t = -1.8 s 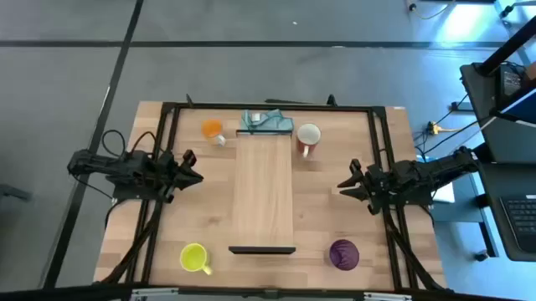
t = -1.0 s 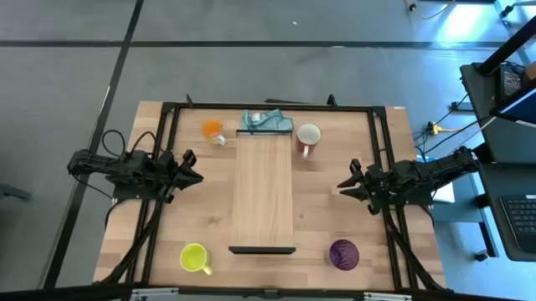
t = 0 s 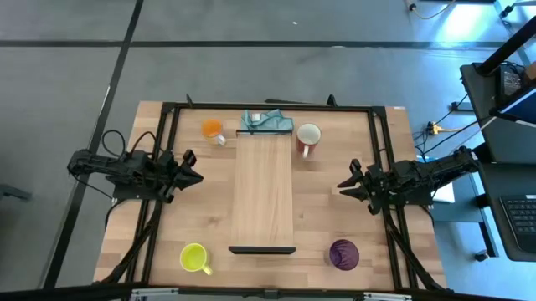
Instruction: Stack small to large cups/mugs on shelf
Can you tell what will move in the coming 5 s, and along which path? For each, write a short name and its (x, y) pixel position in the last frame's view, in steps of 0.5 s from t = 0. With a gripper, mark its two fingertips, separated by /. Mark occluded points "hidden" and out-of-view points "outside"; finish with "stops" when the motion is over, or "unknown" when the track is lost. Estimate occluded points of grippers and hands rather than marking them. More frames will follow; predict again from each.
robot's right gripper: (340, 192)/(338, 187) (340, 192)/(338, 187) (362, 154)/(358, 151) (334, 156)/(335, 150) (353, 190)/(353, 185) (379, 226)/(380, 221) (369, 242)/(372, 237) (351, 247)/(353, 242) (351, 240)/(354, 235) stops

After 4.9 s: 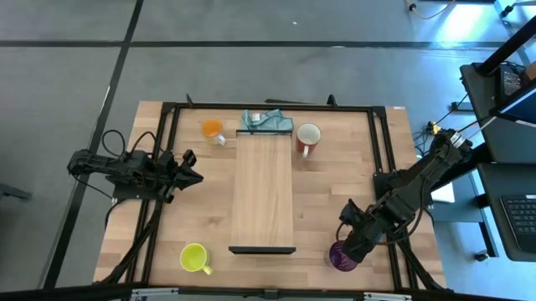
purple plastic cup: (343, 256) (343, 256) (343, 256) (343, 255) (343, 255) (341, 250) (331, 225) (308, 179) (286, 154) (276, 149) (273, 148)
robot's right gripper: (353, 244)/(356, 239) (351, 235)/(354, 230) (355, 245)/(357, 241) (351, 247)/(354, 242) (350, 248)/(353, 243) (349, 243)/(349, 243) (337, 212)/(337, 212) (323, 163)/(323, 163) (291, 142)/(291, 142) (284, 136)/(284, 135) (284, 135)/(285, 135)

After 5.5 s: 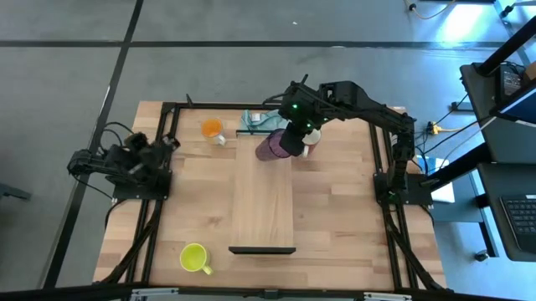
purple plastic cup: (274, 145) (274, 142) (272, 139) (272, 135) (274, 137) (273, 135) (272, 136) (270, 138) stops
robot's left gripper: (165, 145)/(163, 146) (158, 133)/(157, 135) (186, 133)/(186, 135) (224, 140)/(224, 141) (246, 140)/(246, 141) (255, 145)/(255, 147) (255, 145)/(256, 146) (256, 146)/(256, 147) (257, 148)/(257, 149) (253, 148)/(254, 150) (248, 147)/(249, 149)
robot's right gripper: (286, 134)/(286, 133) (286, 131)/(286, 130) (286, 129)/(286, 128) (283, 123)/(284, 123) (287, 126)/(287, 126) (285, 124)/(286, 124) (280, 128)/(281, 127) (277, 127)/(277, 126) (271, 125)/(272, 123) stops

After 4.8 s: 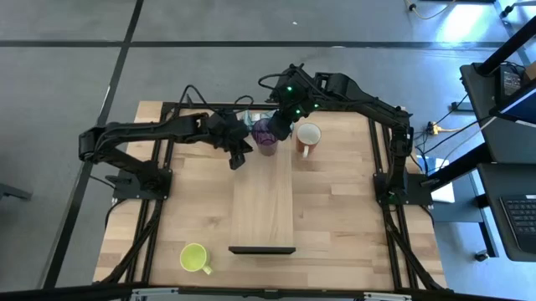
robot's left gripper: (252, 149)/(252, 151) (243, 149)/(243, 150) (229, 152)/(230, 154) (225, 162)/(225, 163) (224, 169)/(224, 171) (217, 168)/(217, 169) (214, 164)/(214, 165) (214, 162)/(214, 163) (214, 162)/(214, 163) (214, 159)/(214, 160) (212, 148)/(212, 149)
robot's right gripper: (270, 123)/(272, 120) (273, 121)/(275, 117) (277, 114)/(279, 110) (320, 95)/(324, 92) (328, 115)/(332, 114) (318, 128)/(322, 128) (315, 133)/(318, 132) (310, 131)/(313, 130) (323, 128)/(327, 127) (313, 124)/(316, 122) (314, 126)/(317, 124)

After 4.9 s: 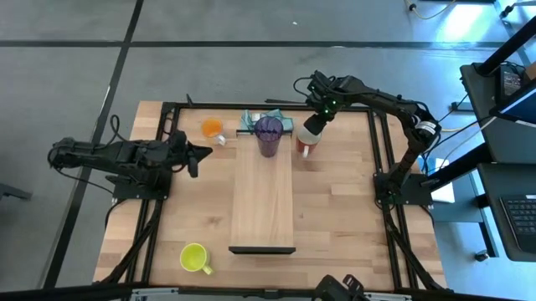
red and white mug: (308, 140) (308, 140) (311, 141) (314, 144) (317, 148) (321, 164) (319, 175) (291, 176) (276, 184) (272, 184) (271, 180)
robot's left gripper: (212, 149)/(213, 150) (211, 145)/(212, 146) (211, 145)/(212, 146) (211, 146)/(212, 146) (212, 148)/(213, 149) (213, 153)/(213, 154) (213, 154)/(213, 155) (213, 154)/(213, 155) (222, 166)/(222, 167) (229, 172)/(229, 173) (230, 173)/(230, 174)
robot's right gripper: (314, 126)/(317, 124) (312, 127)/(315, 125) (312, 129)/(315, 126) (320, 133)/(321, 132) (327, 139)/(328, 139) (335, 154)/(336, 154) (335, 172)/(336, 172) (309, 171)/(310, 170) (287, 181)/(288, 181) (286, 176)/(288, 175) (286, 174)/(287, 174)

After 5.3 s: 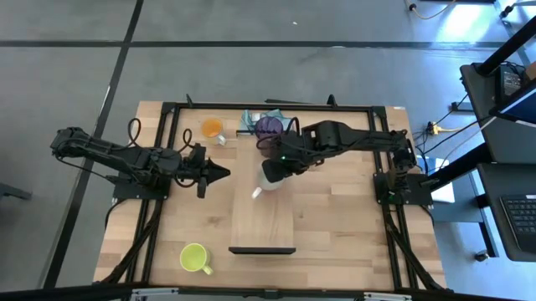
robot's left gripper: (230, 172)/(230, 173) (230, 173)/(230, 174) (229, 185)/(229, 186) (239, 205)/(239, 206) (250, 201)/(250, 202) (255, 192)/(256, 193) (256, 189)/(256, 190) (255, 187)/(256, 188) (254, 184)/(255, 185) (253, 182)/(253, 183) (253, 180)/(253, 181)
robot's right gripper: (282, 173)/(285, 172) (280, 173)/(285, 171) (289, 158)/(294, 156) (290, 160)/(294, 159) (290, 161)/(294, 159) (289, 161)/(292, 160) (293, 169)/(297, 167) (289, 168)/(290, 167) (288, 169)/(289, 169) (287, 169)/(287, 168) (285, 166)/(285, 166)

